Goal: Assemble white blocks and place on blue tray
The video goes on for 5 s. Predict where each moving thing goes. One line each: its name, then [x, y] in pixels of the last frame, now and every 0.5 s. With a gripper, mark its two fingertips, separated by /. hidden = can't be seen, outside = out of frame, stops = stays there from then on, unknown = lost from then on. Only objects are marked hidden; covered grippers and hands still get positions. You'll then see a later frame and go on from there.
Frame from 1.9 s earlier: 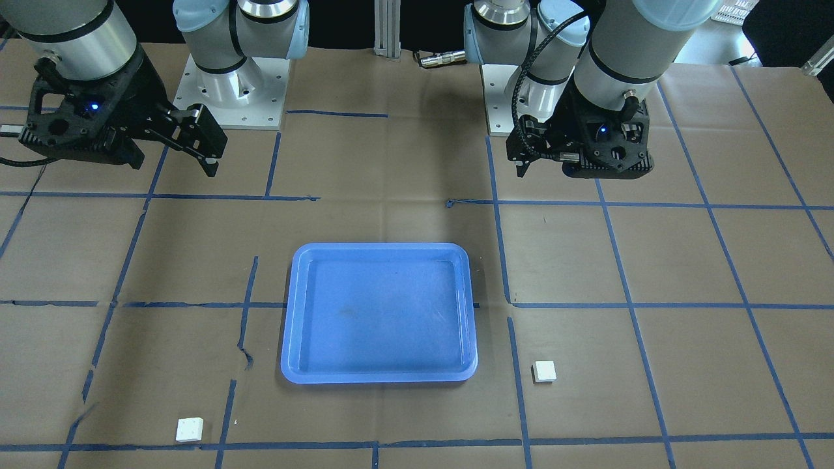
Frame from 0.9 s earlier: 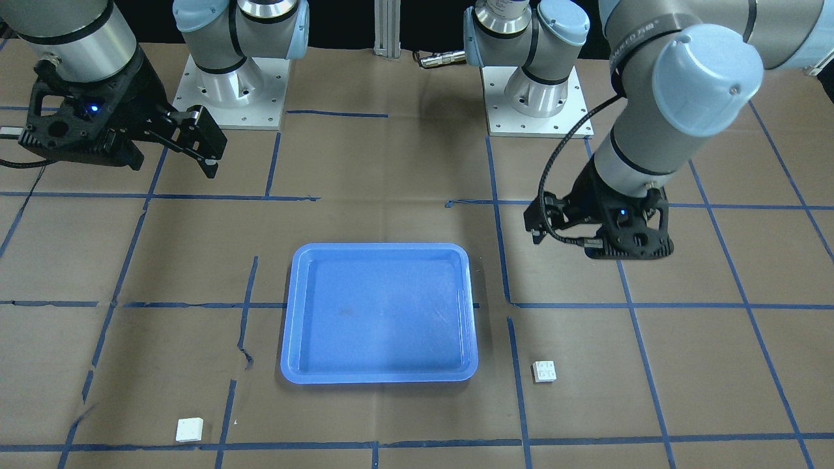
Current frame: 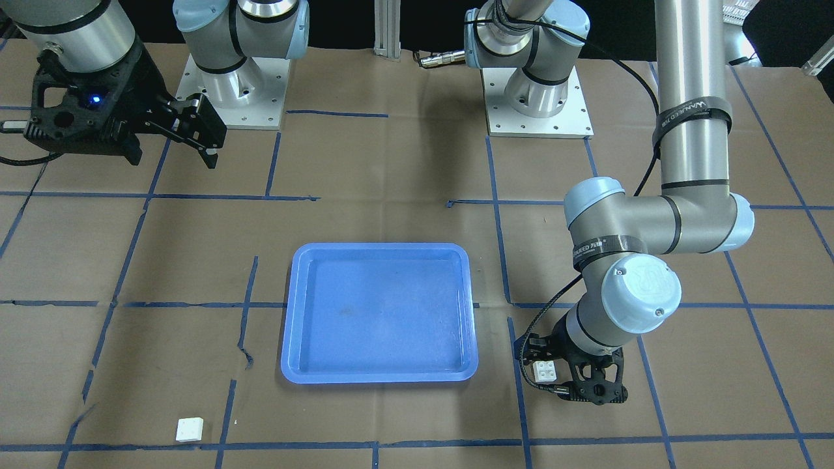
white block: [545, 371] [547, 371] [550, 370] hidden hidden hidden [394, 298] stops
robot's left gripper: [576, 361]/[526, 358] [564, 364]/[521, 362] [554, 367]/[536, 366] [530, 345]/[511, 339] [435, 300]/[424, 285] [404, 300]/[403, 283] [399, 302]/[400, 285] [399, 307]/[398, 290] [399, 309]/[397, 273] [431, 230]/[425, 186] [465, 173]/[441, 128]
robot's right gripper: [213, 164]/[143, 162] [194, 159]/[125, 189] [161, 189]/[117, 243] [106, 253]/[80, 320] [96, 338]/[81, 412] [129, 385]/[115, 455] [151, 402]/[142, 467] [163, 406]/[161, 465] [176, 400]/[177, 457] [187, 397]/[187, 453] [196, 404]/[194, 453]

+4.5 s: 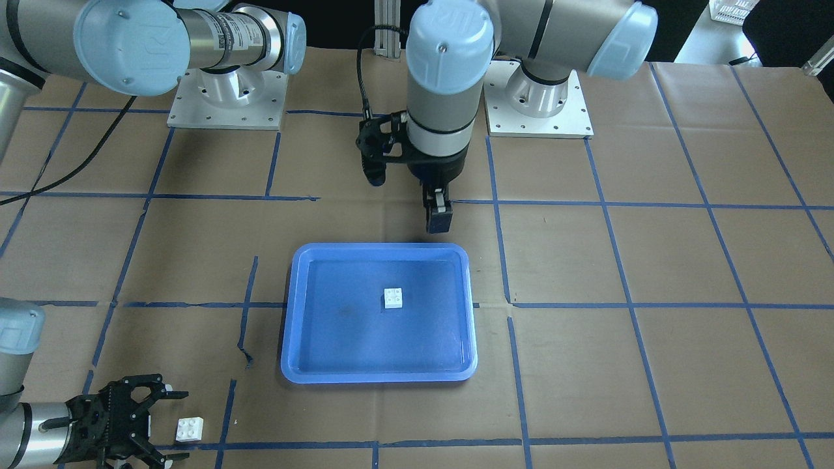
white block: [190, 429] [190, 430] [190, 430] [189, 432] [185, 436] [182, 433] [206, 414] [259, 383] [312, 351] [350, 327] [360, 317]
robot's left gripper: [431, 231]/[424, 187] [465, 173]/[441, 127] [545, 182]/[483, 164] [574, 164]/[509, 160] [574, 159]/[510, 156] stops
robot's right gripper: [187, 396]/[187, 453] [196, 404]/[194, 453] [190, 411]/[187, 453] [190, 422]/[189, 445] [189, 423]/[187, 445] [174, 424]/[171, 448] [209, 404]/[206, 429] [276, 372]/[272, 395] [333, 338]/[330, 357] [355, 314]/[353, 331] [369, 305]/[367, 322]

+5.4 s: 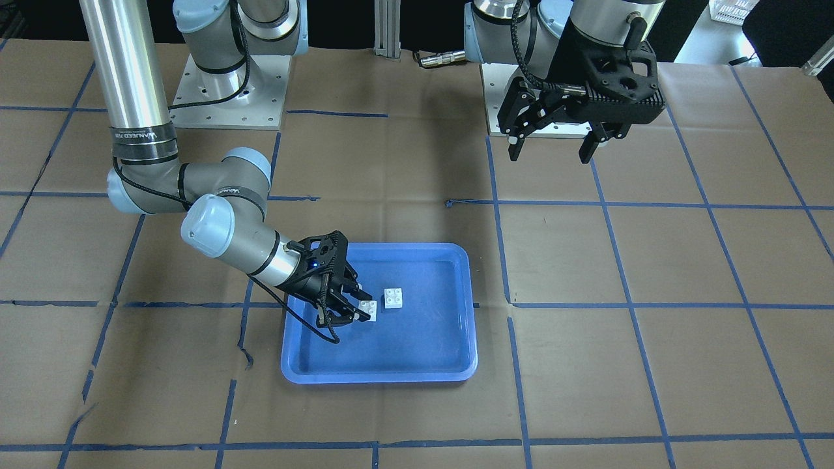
white block: [367, 310] [369, 308] [370, 305] [372, 303] [375, 300] stops
robot's right gripper: [369, 301]/[368, 318] [370, 297]/[368, 313] [371, 295]/[370, 311] [373, 294]/[372, 310] [379, 290]/[377, 306] stops

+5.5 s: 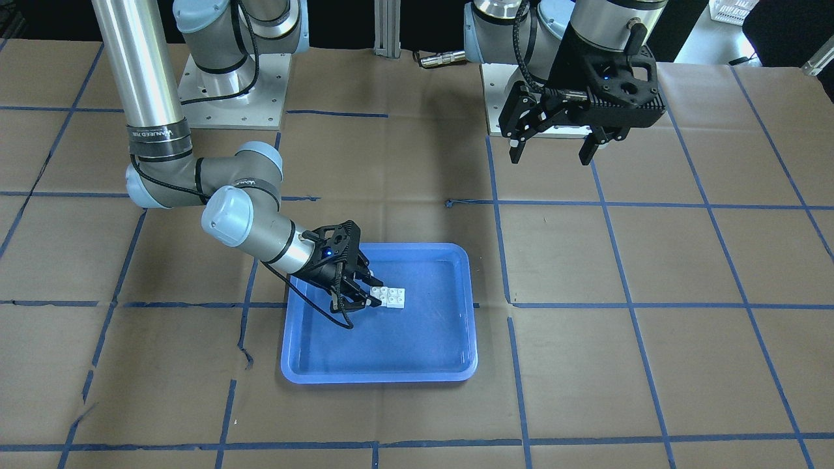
robot's right gripper: [380, 287]/[379, 303] [380, 287]/[379, 303] [380, 287]/[379, 303] [380, 287]/[378, 304] [380, 284]/[378, 306] [376, 275]/[371, 316] [362, 286]/[352, 331] [321, 277]/[304, 328] [255, 259]/[216, 306] [219, 239]/[154, 261] [209, 190]/[138, 192]

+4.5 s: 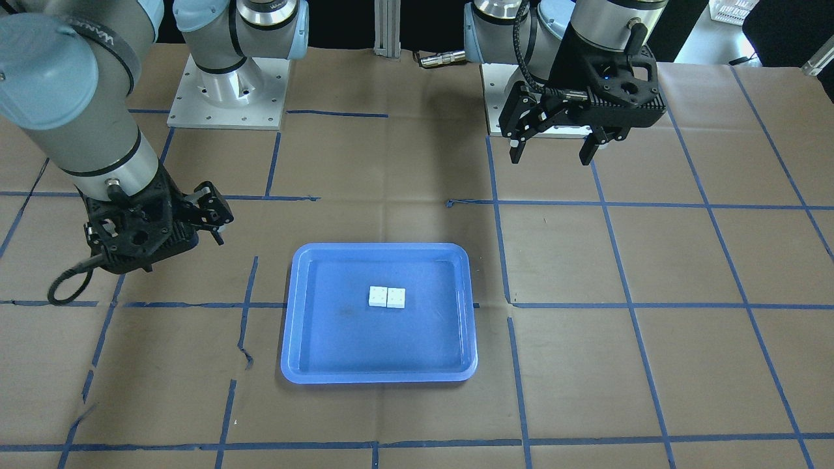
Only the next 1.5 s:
robot's right gripper: [219, 239]/[154, 262] [208, 191]/[138, 192] [209, 175]/[139, 174] [212, 157]/[143, 156]

